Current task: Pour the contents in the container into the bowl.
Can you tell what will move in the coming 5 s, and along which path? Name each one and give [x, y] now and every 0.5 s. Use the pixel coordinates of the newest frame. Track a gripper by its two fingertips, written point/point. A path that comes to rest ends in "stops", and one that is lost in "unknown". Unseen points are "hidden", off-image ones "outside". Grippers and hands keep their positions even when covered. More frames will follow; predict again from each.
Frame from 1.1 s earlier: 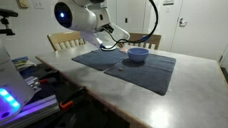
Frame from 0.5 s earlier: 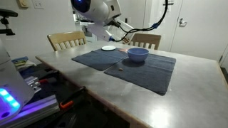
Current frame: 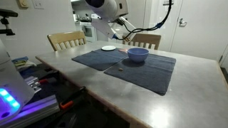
clear plastic container: [124, 30] [130, 24] [131, 27] [130, 30] [131, 29] [131, 30] [129, 32] [125, 33] [119, 31] [112, 32] [106, 38]
brown snack pieces: [127, 39] [131, 31] [132, 32] [130, 36] hidden hidden hidden hidden hidden hidden hidden
gripper: [117, 23]/[116, 22] [122, 14]/[121, 14] [124, 13]/[123, 12] [123, 17]/[122, 16] [124, 16]/[123, 15] [124, 17]/[123, 16] [121, 22]/[120, 22] [117, 27]/[116, 26] [110, 29]/[109, 29] [102, 30]/[101, 30] [99, 38]/[98, 38]

